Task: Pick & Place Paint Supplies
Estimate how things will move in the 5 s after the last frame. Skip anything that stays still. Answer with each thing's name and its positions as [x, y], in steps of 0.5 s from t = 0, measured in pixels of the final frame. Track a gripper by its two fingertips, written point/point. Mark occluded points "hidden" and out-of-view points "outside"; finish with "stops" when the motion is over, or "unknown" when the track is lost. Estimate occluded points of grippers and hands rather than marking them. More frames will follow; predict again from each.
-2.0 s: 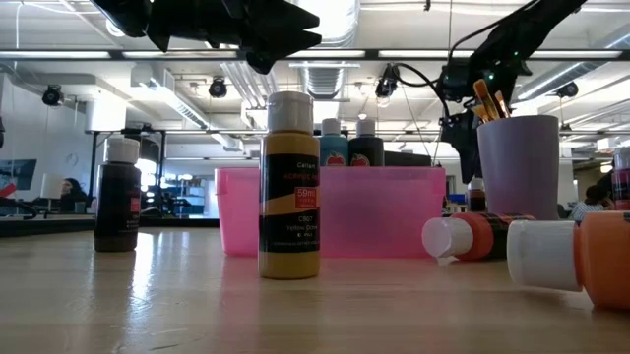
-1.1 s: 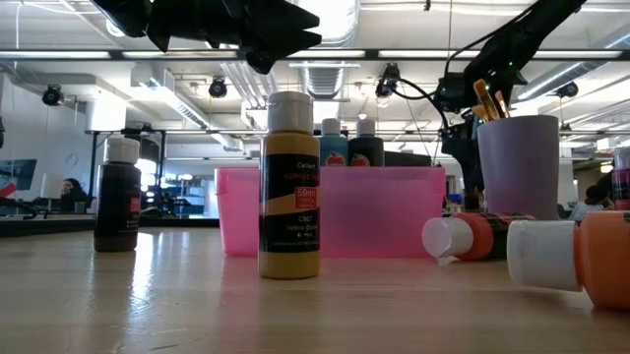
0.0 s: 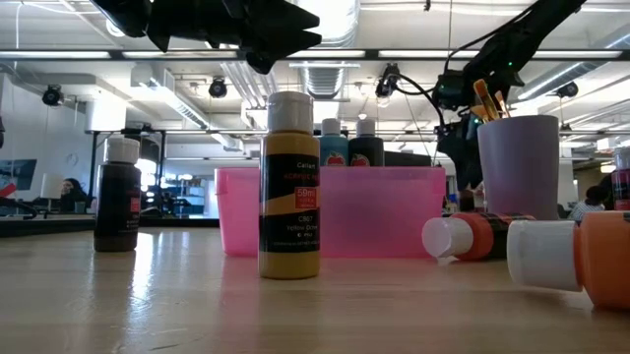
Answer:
brown paint bottle: [467, 202] [465, 201] [463, 201] [465, 184] [436, 117] [409, 17] [381, 3] [377, 87] [374, 159] [377, 184] [380, 196]
robot's right gripper: [459, 191]/[470, 190] [455, 189]/[465, 188] [458, 189]/[463, 188] [460, 170]/[465, 169] [441, 100]/[444, 104] outside/[425, 5] outside [382, 87]/[379, 93] [377, 135]/[375, 137] [378, 152]/[376, 152] [383, 166]/[381, 166]

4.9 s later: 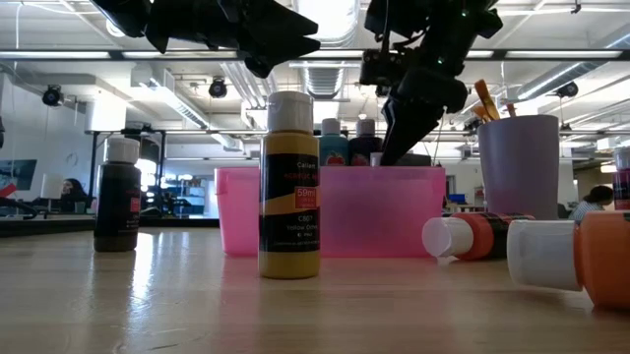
robot's right gripper: [382, 165]/[381, 165] [384, 166]/[381, 166] [391, 149]/[388, 150] [410, 86]/[412, 86] [464, 119]/[469, 120] [486, 165]/[498, 164] [489, 193]/[499, 192] [485, 198]/[496, 199] [481, 191]/[491, 194] [479, 191]/[489, 197] [473, 201]/[483, 204]

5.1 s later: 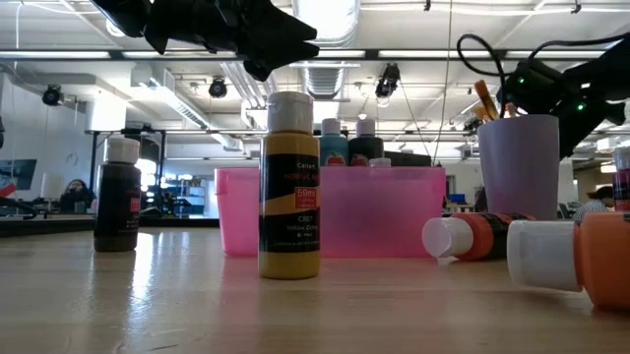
purple paint bottle: hidden hidden hidden hidden hidden hidden hidden [436, 218] [441, 215] [426, 156] [420, 74]
robot's right gripper: [475, 209]/[485, 211] [464, 213]/[475, 215] [466, 216]/[476, 219] [467, 218]/[472, 221] [462, 234]/[466, 236] [467, 223]/[473, 223] [452, 226]/[455, 223] [448, 237]/[448, 235] [458, 229]/[458, 228] [443, 166]/[444, 166] [436, 86]/[436, 89]

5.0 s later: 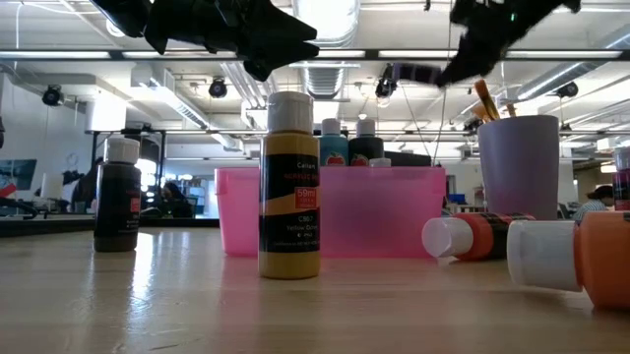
purple paint bottle: [420, 74] [418, 11] [408, 23] [413, 65] [406, 65] [407, 59] [401, 54] [394, 56] [389, 60] [383, 57] [383, 58]
robot's left gripper: [317, 52]/[315, 36] [317, 52]/[315, 36] [317, 49]/[316, 33] [320, 59]/[321, 39] [354, 93]/[355, 79] [368, 73]/[369, 59] [369, 71]/[371, 50] [374, 62]/[374, 38] [372, 64]/[372, 41] [375, 79]/[377, 56] [375, 75]/[377, 59]
robot's right gripper: [436, 86]/[436, 89] [437, 25]/[434, 27] [432, 36]/[426, 37] [440, 71]/[432, 71] [435, 72]/[426, 72] [435, 66]/[426, 67] [432, 63]/[423, 64] [428, 61]/[419, 63] [422, 71]/[412, 72] [415, 66]/[406, 67] [415, 66]/[406, 67]

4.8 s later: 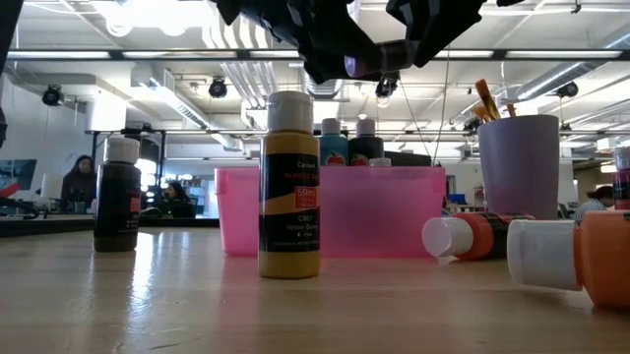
purple paint bottle: [383, 57] [383, 60] [383, 67] [395, 59] [359, 8] [357, 6] [354, 4] [351, 2] [353, 6] [362, 22] [380, 52]
robot's left gripper: [376, 75]/[378, 57] [375, 75]/[377, 61] [369, 84]/[372, 71] [385, 76]/[389, 65] [365, 23]/[367, 8] [358, 8]/outside [359, 11]/outside [359, 11]/outside [360, 17]/[362, 2] [334, 29]/[341, 6] [297, 33]/[304, 14]
robot's right gripper: [415, 66]/[406, 67] [416, 66]/[406, 67] [477, 80]/[465, 84] [443, 39]/[437, 45] [432, 4]/[425, 17] outside outside outside outside outside [376, 20]/[374, 28]

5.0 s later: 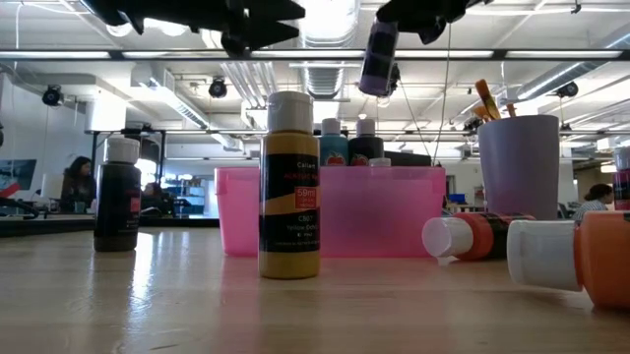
purple paint bottle: [380, 52] [348, 96] [343, 151] [345, 173] [345, 186] [348, 199] stops
robot's left gripper: [297, 33]/[304, 14] [296, 48]/[302, 30] [295, 48]/[302, 31] [295, 49]/[302, 32] [295, 49]/[302, 32] [295, 49]/[302, 32] [295, 49]/[302, 32] [295, 49]/[302, 32] [295, 51]/[301, 31] [231, 23]/[229, 5] [143, 38]/outside
robot's right gripper: [376, 20]/[374, 28] [342, 65]/[342, 70] [332, 121]/[333, 122] [334, 141]/[336, 141] [334, 154]/[336, 153] [335, 170]/[336, 168] [336, 173]/[339, 170] [337, 123]/[341, 125] [348, 93]/[349, 98] [365, 115]/[367, 116] [375, 128]/[375, 129]

